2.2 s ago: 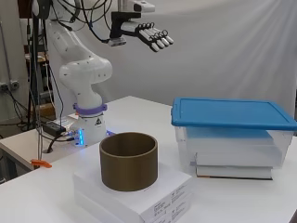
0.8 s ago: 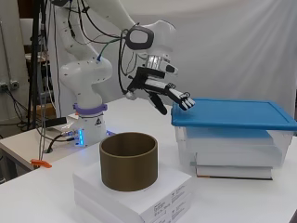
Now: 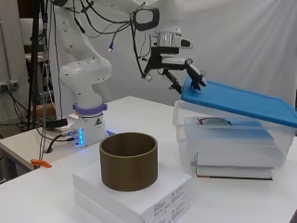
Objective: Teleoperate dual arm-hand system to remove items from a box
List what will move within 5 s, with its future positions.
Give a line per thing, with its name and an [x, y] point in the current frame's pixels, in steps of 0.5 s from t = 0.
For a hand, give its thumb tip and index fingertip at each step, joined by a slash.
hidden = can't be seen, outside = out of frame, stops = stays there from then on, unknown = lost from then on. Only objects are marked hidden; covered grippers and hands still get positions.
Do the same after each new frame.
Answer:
blue plastic lid: [240, 102] [263, 94] hidden hidden hidden hidden hidden hidden hidden hidden hidden
red snack packet: [214, 122] [214, 122] [214, 122] [214, 122] [214, 122] [204, 119] hidden hidden hidden hidden hidden
clear plastic bin: [232, 136] [232, 136] [232, 136] [232, 136] [232, 136] [232, 136] [237, 132] [241, 125] [242, 121] stops
dark hardcover book: [233, 165] [233, 165] [233, 165] [233, 165] [233, 165] [233, 165] [234, 163] [239, 159] [242, 157] stops
flat white box: [228, 135] [228, 135] [228, 135] [228, 135] [228, 135] [228, 135] [231, 130] [235, 124] [236, 121] stops
flat white box: [237, 151] [237, 151] [237, 151] [237, 151] [237, 151] [237, 151] [239, 145] [244, 137] [246, 134] stops
five-fingered robot hand: [182, 93]/[205, 84] [218, 63]/[238, 55] [220, 66]/[242, 66] [216, 73]/[239, 75] [216, 110]/[231, 107] [211, 106]/[226, 101] [215, 106]/[228, 106] [216, 89]/[232, 92] [212, 85]/[234, 89] [207, 95]/[233, 96] [202, 104]/[232, 103]

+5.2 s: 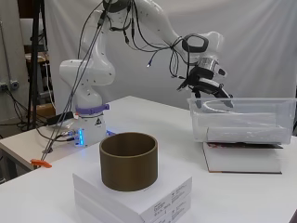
red snack packet: hidden [211, 108] [218, 108] [218, 108] [218, 108] [218, 108] [221, 98] [217, 79] [167, 66] [135, 105] [130, 141]
five-fingered robot hand: [200, 107]/[232, 106] [209, 102]/[223, 98] [210, 87]/[235, 89] [210, 93]/[236, 94] [209, 99]/[237, 99] [210, 104]/[239, 103] [215, 97]/[232, 93] [209, 79]/[220, 72] [155, 66]/[169, 59] [125, 104]/[140, 97] [113, 113]/[132, 118]

